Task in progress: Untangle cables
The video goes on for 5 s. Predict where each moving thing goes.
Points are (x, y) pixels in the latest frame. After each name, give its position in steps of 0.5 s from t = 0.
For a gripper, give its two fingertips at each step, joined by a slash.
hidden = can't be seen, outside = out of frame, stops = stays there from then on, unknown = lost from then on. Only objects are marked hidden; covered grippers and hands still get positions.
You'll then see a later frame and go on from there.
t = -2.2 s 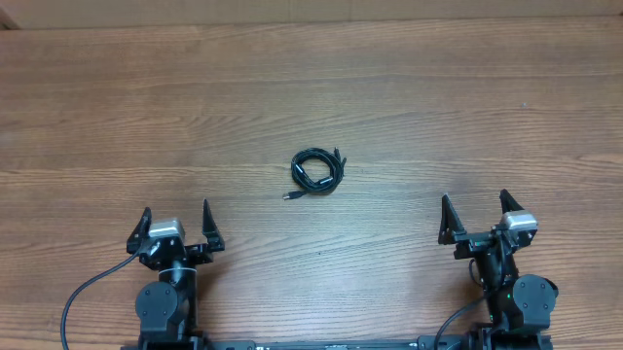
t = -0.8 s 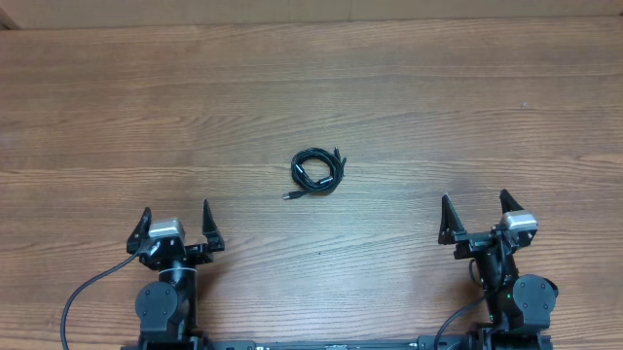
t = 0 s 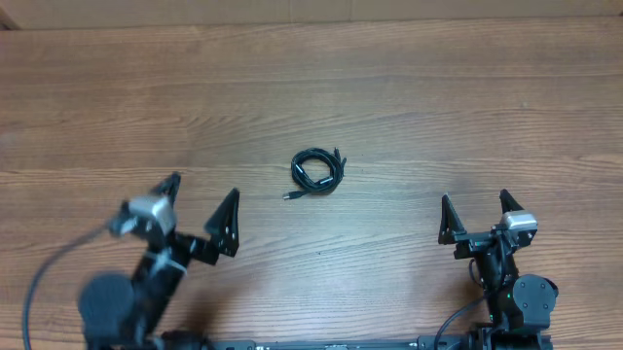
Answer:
black multi-connector cable: (317, 172) (317, 172) (317, 172) (317, 172) (317, 172) (317, 172) (320, 159) (332, 129) (323, 125) (299, 139) (300, 141)
thick black USB cable: (317, 174) (317, 174) (317, 174) (317, 174) (317, 174) (317, 174) (322, 163) (338, 137) (326, 137) (297, 154) (297, 159)
robot's left gripper: (181, 173)/(236, 186) (253, 132)/(284, 127) (277, 155)/(320, 157) (295, 153)/(308, 154) (295, 158)/(306, 159) (298, 161)/(301, 161) (305, 119)/(305, 119) (330, 42)/(330, 42) (300, 52)/(300, 52) (278, 72)/(278, 72) (299, 77)/(299, 77)

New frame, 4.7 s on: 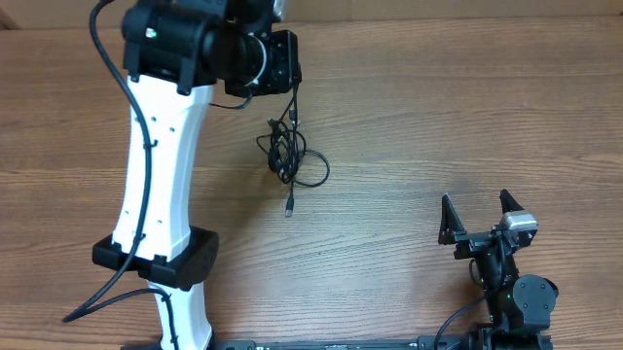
black multi-connector cable: (290, 145) (307, 139) (314, 147) (315, 151) (316, 155) (317, 158) (306, 156) (295, 154) (299, 152) stops
thick black USB cable: (285, 160) (306, 157) (310, 157) (312, 165) (315, 173) (318, 181) (304, 176) (289, 171) (292, 169) (295, 167) (308, 159)
robot's left gripper: (298, 77)/(298, 77) (297, 77)/(297, 77) (326, 82)/(326, 82) (331, 84)/(331, 84) (347, 87)/(347, 87) (299, 71)/(299, 70) (241, 60)/(241, 60) (286, 42)/(286, 41) (300, 35)/(300, 34) (300, 31)/(300, 31) (295, 35)/(295, 35)
robot's right gripper: (448, 196)/(501, 190) (428, 206)/(471, 188) (427, 218)/(465, 185) (391, 170)/(411, 134) (311, 148)/(324, 137) (323, 135)/(323, 135) (352, 90)/(352, 90) (319, 111)/(348, 104) (292, 136)/(317, 139) (292, 139)/(300, 141) (295, 136)/(295, 136)

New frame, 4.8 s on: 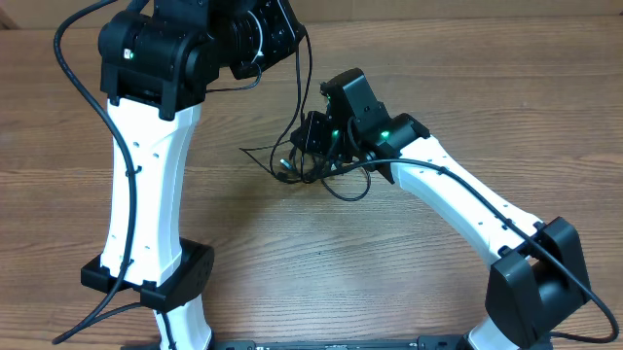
black multi-connector cable: (307, 151) (296, 149) (286, 147) (269, 155) (268, 160) (272, 157) (272, 166) (269, 180) (270, 178) (273, 176) (277, 177)
thick black USB cable: (297, 166) (324, 148) (352, 129) (370, 117) (394, 121) (370, 121) (349, 126) (351, 134) (355, 117) (358, 106) (366, 130)
robot's left gripper: (300, 31)/(300, 31) (249, 55)/(249, 55) (204, 67)/(205, 67) (150, 90)/(150, 90) (139, 91)/(139, 91) (219, 81)/(257, 62) (249, 95)/(298, 87) (289, 139)/(335, 132) (288, 140)/(336, 134) (313, 154)/(350, 151) (313, 143)/(316, 142)
robot's right gripper: (296, 138)/(300, 139) (298, 114)/(298, 114) (371, 70)/(371, 70) (418, 56)/(418, 56) (477, 63)/(477, 63) (378, 56)/(378, 56) (388, 51)/(388, 51) (390, 60)/(390, 60) (392, 28)/(392, 28) (395, 22)/(395, 22) (387, 33)/(387, 33)

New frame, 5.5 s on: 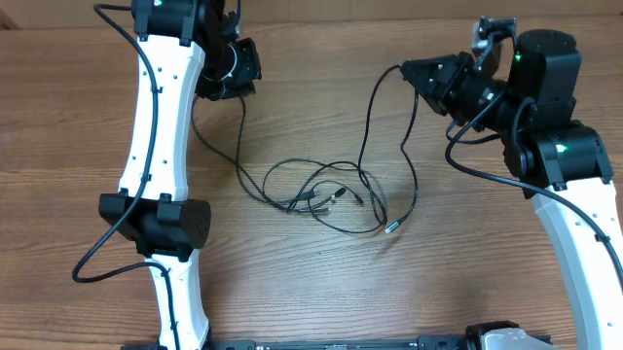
thick black USB cable: (375, 158) (364, 158) (345, 150) (313, 121) (313, 111) (360, 63) (350, 67) (350, 67) stops
robot's left gripper: (250, 92)/(254, 90) (238, 106)/(277, 94) (247, 109)/(284, 100) (255, 107)/(290, 98) (265, 114)/(296, 100) (260, 111)/(289, 103) (274, 87)/(309, 86) (283, 96)/(317, 93) (296, 92)/(328, 93) (275, 80)/(309, 82) (285, 84)/(313, 86)
robot's right gripper: (405, 69)/(405, 69) (369, 55)/(369, 55) (346, 74)/(346, 74) (343, 32)/(343, 32) (349, 19)/(349, 19) outside outside outside outside stops

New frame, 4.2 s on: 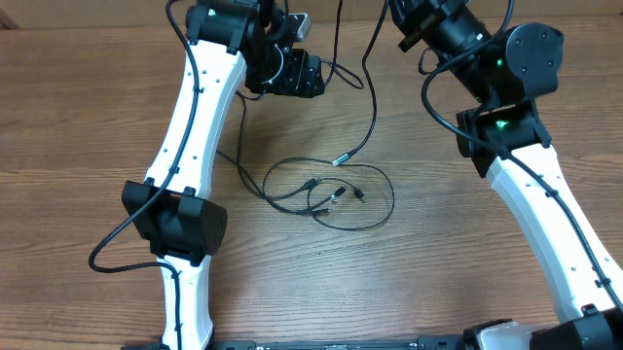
thick black USB cable: (352, 61) (351, 62) (350, 63) (349, 60) (348, 52) (344, 61) (332, 70) (321, 86) (327, 80) (345, 58) (362, 37)
robot's left gripper: (287, 87)/(321, 89) (272, 80)/(305, 81) (289, 85)/(309, 86) (296, 84)/(296, 84) (284, 26)/(284, 26) (273, 6)/(273, 6) (264, 20)/(264, 20) (288, 37)/(288, 37) outside outside outside
robot's right gripper: outside outside outside outside (403, 21)/(407, 51) (367, 58)/(391, 75) (361, 86)/(403, 74) (373, 69)/(414, 80) (320, 98)/(361, 101) (326, 63)/(366, 62) (335, 59)/(357, 56)

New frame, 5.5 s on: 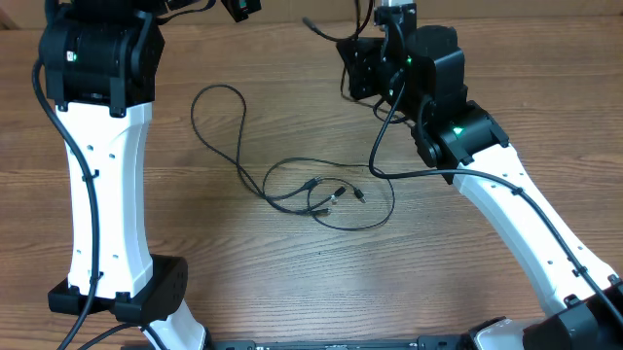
thick black USB cable: (354, 47) (346, 91) (348, 122) (351, 122) (354, 122) (354, 119) (338, 106) (330, 116) (317, 123) (313, 123) (326, 112)
robot's left gripper: outside outside (168, 34)/(173, 21) (260, 77)/(288, 57) (310, 103)/(346, 100) (330, 97)/(332, 97) (198, 69)/(220, 51) (238, 73)/(257, 39) (290, 76)/(303, 37) (293, 67)/(300, 49) (303, 51)/(303, 51)
robot's right gripper: (343, 44)/(346, 43) (329, 75)/(329, 75) (339, 88)/(339, 88) (343, 77)/(343, 77) (346, 71)/(346, 71) (341, 73)/(341, 73) (337, 78)/(337, 78) (318, 69)/(318, 69) (300, 76)/(300, 76) (294, 78)/(294, 78) (288, 79)/(301, 77)

